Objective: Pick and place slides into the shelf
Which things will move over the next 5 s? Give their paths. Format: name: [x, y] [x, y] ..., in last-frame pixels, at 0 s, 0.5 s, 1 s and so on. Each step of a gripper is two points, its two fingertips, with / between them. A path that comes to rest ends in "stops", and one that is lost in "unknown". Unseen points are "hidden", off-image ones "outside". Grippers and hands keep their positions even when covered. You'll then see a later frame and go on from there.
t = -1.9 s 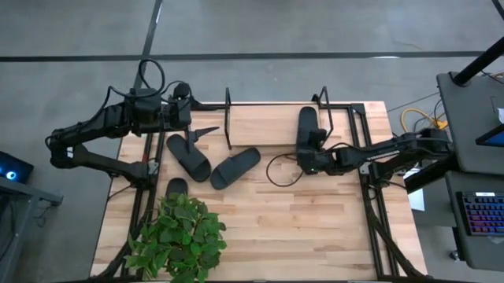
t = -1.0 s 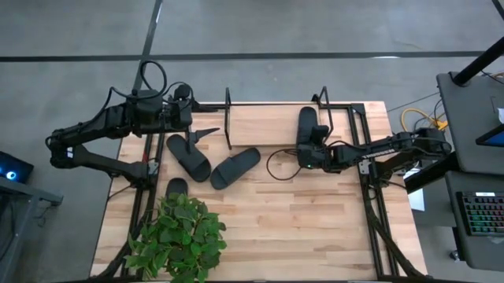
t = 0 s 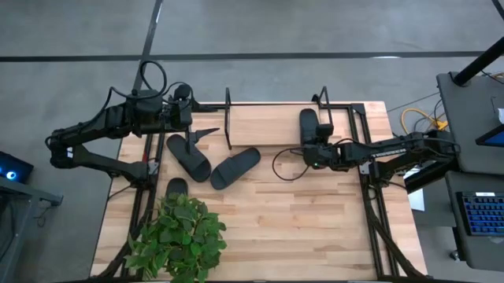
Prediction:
robot's right gripper: [313, 138]/[313, 138] [313, 138]/[313, 138] [311, 142]/[313, 136] [316, 141]/[318, 133] [310, 153]/[312, 146] [313, 147]/[313, 142] [310, 149]/[311, 142] [312, 146]/[313, 139] [314, 143]/[314, 140] [315, 141]/[315, 141] [317, 140]/[317, 140]

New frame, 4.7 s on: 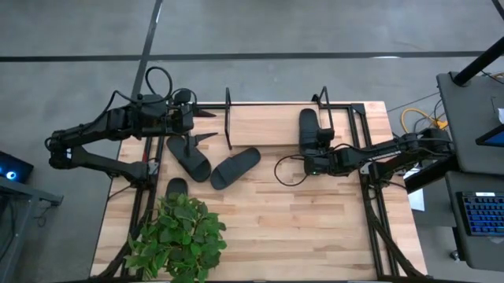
robot's left gripper: [216, 116]/[217, 132] [216, 117]/[217, 132] [216, 117]/[217, 132] [216, 117]/[217, 132] [213, 118]/[215, 133] [196, 122]/[201, 135] [188, 133]/[197, 138] [209, 142]/[216, 145] [212, 166]/[219, 167] [213, 172]/[222, 173] [221, 174]/[228, 174]
robot's right gripper: [316, 141]/[316, 141] [317, 141]/[317, 139] [316, 145]/[317, 139] [316, 147]/[317, 140] [308, 152]/[310, 145] [300, 155]/[304, 148] [310, 143]/[314, 138] [310, 142]/[314, 138] [314, 139]/[317, 136] stops

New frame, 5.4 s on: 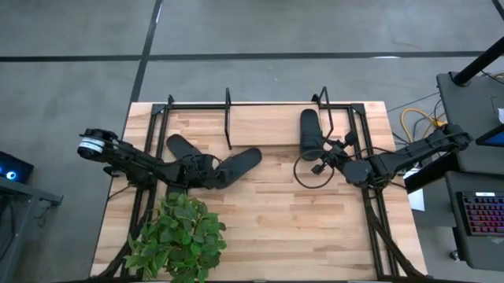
black slide sandal: [236, 167] [238, 166] [242, 167] [247, 166] [252, 165] [256, 165] [257, 165] [261, 160] [270, 152] [274, 153] [272, 156]
robot's left gripper: [224, 172]/[232, 173] [234, 175]/[235, 175] [237, 177]/[237, 177] [240, 170]/[240, 170] [245, 172]/[245, 172] [248, 177]/[248, 177] [247, 177]/[247, 177] [246, 173]/[246, 181] [240, 163]/[242, 177] [239, 155]/[242, 167] [248, 158]/[250, 170]
robot's right gripper: [315, 138]/[318, 136] [315, 139]/[317, 136] [301, 159]/[302, 156] [290, 178]/[289, 169] [274, 171]/[272, 165] [268, 165]/[266, 159] [270, 162]/[269, 158] [273, 159]/[273, 157] [285, 153]/[285, 151] [287, 154]/[287, 152] [285, 158]/[286, 156]

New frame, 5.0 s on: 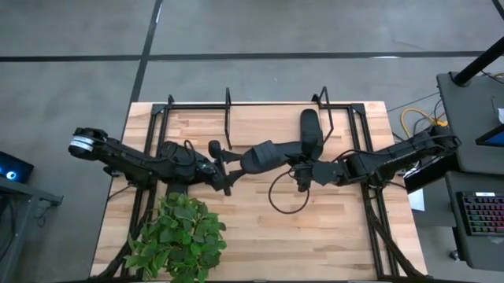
black slide sandal: [272, 156] [270, 155] [262, 138] [259, 125] [273, 125] [283, 127] [289, 132] [290, 136] [292, 139] [302, 137] [301, 147]
robot's left gripper: [248, 158]/[250, 170] [254, 163]/[254, 166] [251, 151]/[251, 152] [250, 137]/[250, 138] [264, 139]/[264, 139] [272, 146]/[272, 147] [274, 148]/[274, 148] [275, 149]/[276, 149] [270, 150]/[270, 152] [258, 148]/[258, 153] [255, 146]/[255, 154]
robot's right gripper: [285, 158]/[286, 156] [285, 157]/[285, 154] [288, 148]/[291, 141] [290, 145]/[293, 137] [292, 146]/[295, 137] [298, 142]/[299, 133] [298, 141]/[298, 132] [295, 142]/[295, 139] [299, 141]/[299, 141] [304, 140]/[304, 140] [305, 162]/[305, 162]

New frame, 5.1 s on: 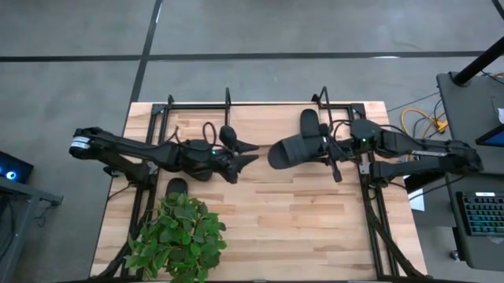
black slide sandal: [300, 149] [294, 156] [289, 156] [284, 155] [278, 150] [270, 132] [270, 124] [272, 120] [277, 122] [282, 125] [285, 132]
robot's left gripper: [259, 148]/[259, 155] [267, 150]/[266, 156] [269, 152]/[267, 159] [268, 150]/[267, 154] [266, 144]/[266, 144] [259, 129]/[259, 129] [261, 123]/[261, 123] [263, 120]/[263, 120] [265, 121]/[265, 121] [267, 124]/[267, 124] [258, 137]/[259, 144]
robot's right gripper: [303, 160]/[303, 160] [297, 166]/[297, 166] [291, 166]/[291, 166] [284, 169]/[284, 169] [289, 157]/[288, 154] [297, 160]/[295, 148] [279, 157]/[279, 147] [270, 154]/[270, 144] [269, 149]/[269, 140] [270, 146]/[270, 145] [280, 153]/[280, 152]

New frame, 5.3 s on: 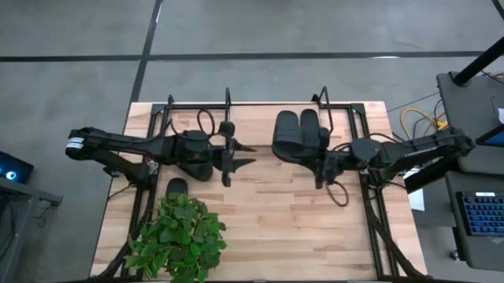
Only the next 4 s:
black slide sandal: [287, 137] [290, 149] [289, 153] [287, 155] [286, 153] [284, 152] [283, 154] [282, 157] [281, 158]
robot's left gripper: [256, 151]/[255, 158] [259, 148]/[259, 154] [264, 146]/[263, 157] [270, 137]/[270, 151] [275, 144]/[275, 146] [270, 144]/[270, 146] [265, 147]/[265, 149] [268, 146]/[268, 148] [269, 147]/[269, 149]
robot's right gripper: [291, 159]/[291, 158] [303, 173]/[303, 172] [303, 174]/[303, 172] [302, 176]/[302, 174] [300, 176]/[300, 175] [300, 170]/[300, 159] [307, 170]/[306, 158] [294, 172]/[293, 161] [290, 163]/[290, 157]

